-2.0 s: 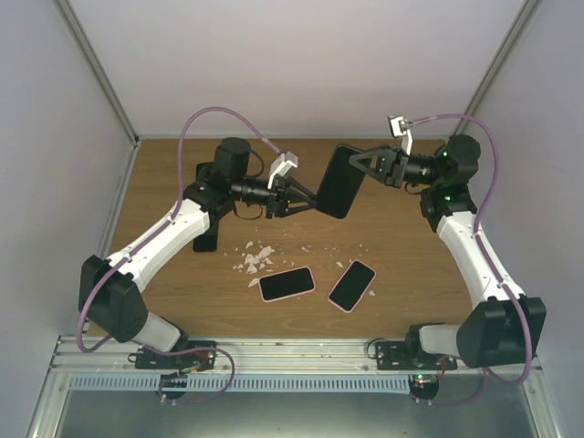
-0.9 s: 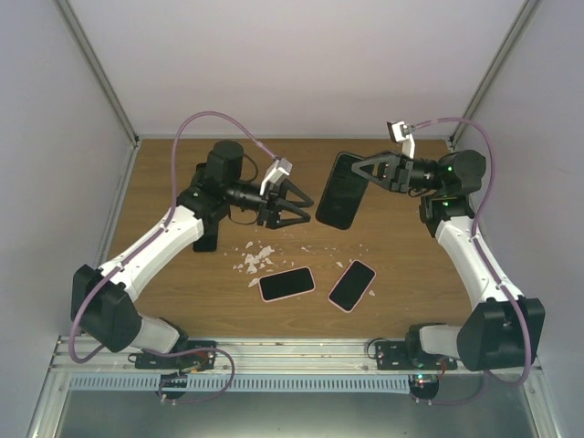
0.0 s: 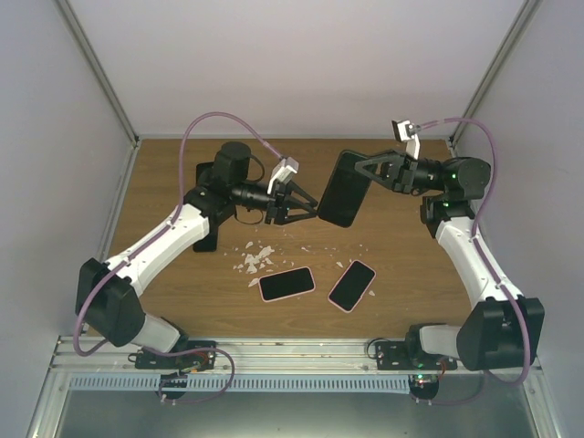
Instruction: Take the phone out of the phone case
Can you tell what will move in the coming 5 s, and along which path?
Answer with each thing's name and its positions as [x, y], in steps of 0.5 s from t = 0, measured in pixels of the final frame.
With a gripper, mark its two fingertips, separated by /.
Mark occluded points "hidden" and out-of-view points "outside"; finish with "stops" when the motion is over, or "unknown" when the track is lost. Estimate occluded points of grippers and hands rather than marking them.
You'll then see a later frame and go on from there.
black phone case: [345, 188] [343, 186] [338, 187] [332, 190] [325, 192] [317, 187] [308, 182] [299, 187] [295, 189] stops
black phone: [345, 188] [343, 186] [338, 187] [332, 190] [325, 192] [317, 187] [308, 182] [299, 187] [295, 189] stops
robot's left gripper: [315, 203]/[315, 212] [317, 200]/[318, 209] [322, 194]/[322, 202] [322, 199]/[321, 202] [317, 201]/[318, 202] [312, 195]/[312, 196] [302, 191]/[303, 190] [293, 196]/[295, 194] stops
robot's right gripper: [355, 165]/[354, 164] [356, 165]/[355, 164] [346, 166]/[345, 165] [336, 171]/[335, 170] [332, 170]/[331, 170] [338, 163]/[339, 159] [324, 169]/[338, 151] [298, 198]/[311, 172] [290, 204]/[300, 181] [289, 204]/[297, 183] [291, 201]/[296, 186]

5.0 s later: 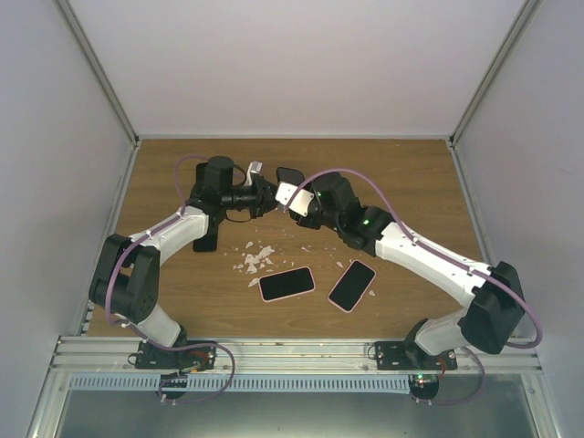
black phone case: [292, 190] [291, 189] [288, 188] [281, 188] [273, 187] [265, 178] [258, 175] [253, 176] stops
black phone: [292, 190] [292, 188] [293, 185] [295, 177] [299, 170] [302, 167] [303, 167] [300, 168] [298, 170] [299, 168] [308, 157]
robot's left gripper: [290, 197]/[291, 195] [289, 193]/[290, 191] [290, 194]/[290, 192] [287, 199]/[289, 197] [269, 197]/[271, 196] [256, 186]/[257, 185] [252, 186]/[254, 186] [248, 183]/[249, 182] [244, 184]/[249, 183] [235, 178]/[250, 173] [229, 155]/[245, 153]
robot's right gripper: [291, 202]/[296, 186] [291, 196]/[295, 184] [291, 190]/[292, 187] [295, 186]/[296, 183] [302, 169]/[303, 166] [307, 168]/[308, 165] [307, 169]/[308, 167] [305, 172]/[306, 169] [302, 174]/[303, 171] [302, 173]/[303, 171] [313, 158]/[315, 156]

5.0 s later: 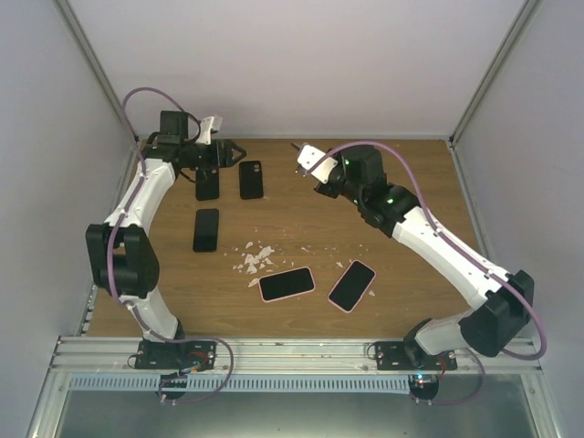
black phone: [308, 157] [327, 140] [312, 157] [274, 166] [245, 176] [232, 181] [226, 184] [229, 185] [236, 191] [247, 215] [253, 225]
robot's left gripper: [229, 155]/[245, 153] [219, 143]/[237, 145] [219, 169]/[233, 173] [213, 188]/[221, 185] [205, 192]/[212, 188] [208, 191]/[211, 188] [210, 186]/[211, 185] [215, 185]/[215, 184] [223, 190]/[223, 190] [239, 212]/[239, 212] [245, 220]/[245, 220]
robot's right gripper: [313, 159]/[314, 156] [333, 148]/[335, 145] [313, 168]/[315, 165] [274, 179]/[275, 177] [239, 199]/[240, 198] [228, 205]/[229, 203] [229, 205]/[229, 204] [242, 207]/[246, 187] [288, 187]/[305, 155] [305, 209]/[323, 176] [302, 222]/[317, 188]

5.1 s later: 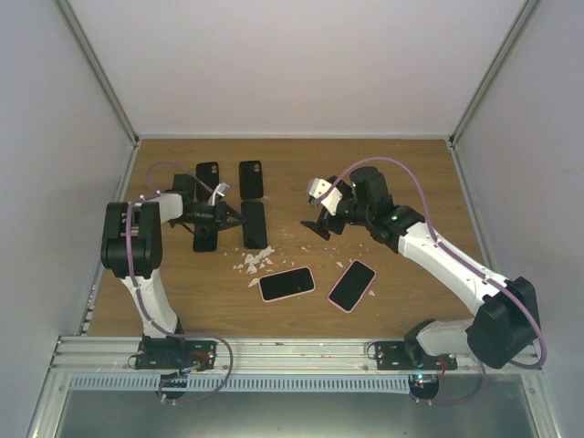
robot's left gripper: [245, 221]/[246, 220] [245, 224]/[246, 222] [235, 222]/[249, 216] [231, 212]/[249, 213] [221, 210]/[241, 216] [214, 208]/[235, 214] stops
robot's right gripper: [302, 222]/[317, 188] [301, 226]/[314, 192] [301, 228]/[313, 195] [300, 236]/[309, 200] [288, 280]/[283, 244] [286, 292]/[276, 260] [288, 294]/[279, 264] [288, 298]/[278, 268] [291, 306]/[281, 277] stops

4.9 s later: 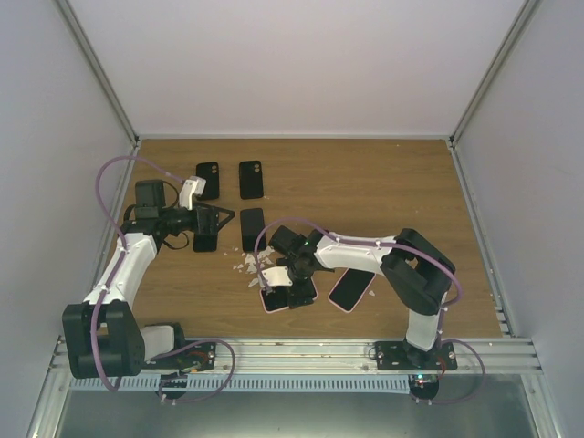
phone in pink case: [288, 294] [287, 292] [283, 278] [281, 233] [285, 196] [288, 189] [288, 190] [292, 205] [303, 229] stops
robot's left gripper: [214, 208]/[233, 213] [210, 208]/[230, 212] [213, 210]/[232, 213] [216, 204]/[231, 207] [250, 190]/[260, 193] [268, 183]/[272, 184] [270, 182]/[271, 183] [273, 193]/[274, 194] [287, 215]/[288, 217] [291, 219]/[291, 222] [280, 204]/[281, 212]
robot's right gripper: [291, 308]/[283, 277] [290, 307]/[283, 277] [286, 297]/[281, 271] [275, 246]/[281, 218] [279, 209]/[292, 182] [282, 203]/[297, 177] [283, 204]/[299, 175] [293, 217]/[304, 183] [298, 233]/[302, 210] [300, 232]/[301, 226] [303, 228]/[303, 225]

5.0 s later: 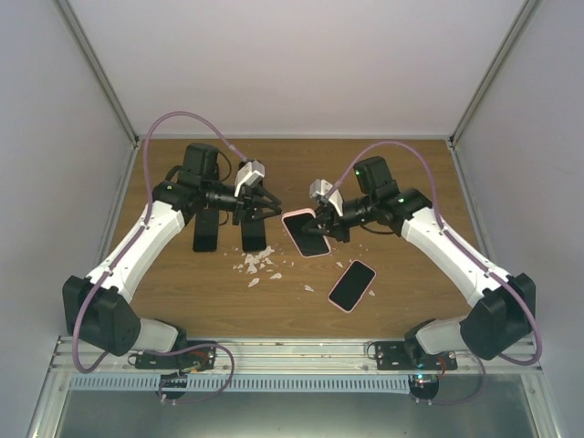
phone in pink case: [306, 233] [315, 216] [327, 184] [327, 181] [328, 179] [330, 177] [331, 182] [331, 182] [331, 181] [332, 180] [335, 176]
robot's left gripper: [280, 204]/[281, 212] [279, 207]/[281, 219] [286, 200]/[288, 209] [300, 204]/[300, 211] [303, 203]/[304, 208] [303, 203]/[304, 204] [303, 200]/[304, 202] [300, 201]/[300, 214] [304, 201]/[304, 213] [305, 199]/[306, 209] [305, 197]/[307, 203]
robot's right gripper: [303, 228]/[304, 225] [314, 209]/[315, 207] [328, 175]/[328, 173] [329, 169]/[329, 168] [329, 169]/[329, 168] [332, 168]/[331, 167] [333, 172]/[332, 171] [333, 172]/[333, 170] [334, 171]/[333, 170] [334, 170]/[334, 168] [337, 168]/[337, 166]

